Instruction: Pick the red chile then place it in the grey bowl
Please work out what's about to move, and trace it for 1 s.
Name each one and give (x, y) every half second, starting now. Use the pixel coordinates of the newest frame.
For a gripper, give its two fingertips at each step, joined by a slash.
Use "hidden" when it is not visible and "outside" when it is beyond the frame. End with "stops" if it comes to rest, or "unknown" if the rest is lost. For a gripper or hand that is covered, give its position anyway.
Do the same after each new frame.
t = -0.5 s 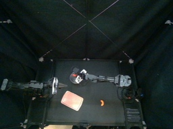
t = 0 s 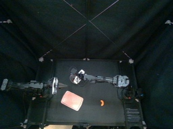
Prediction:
right gripper: (72, 80)/(78, 73) (74, 82)/(78, 76) (87, 88)/(86, 82)

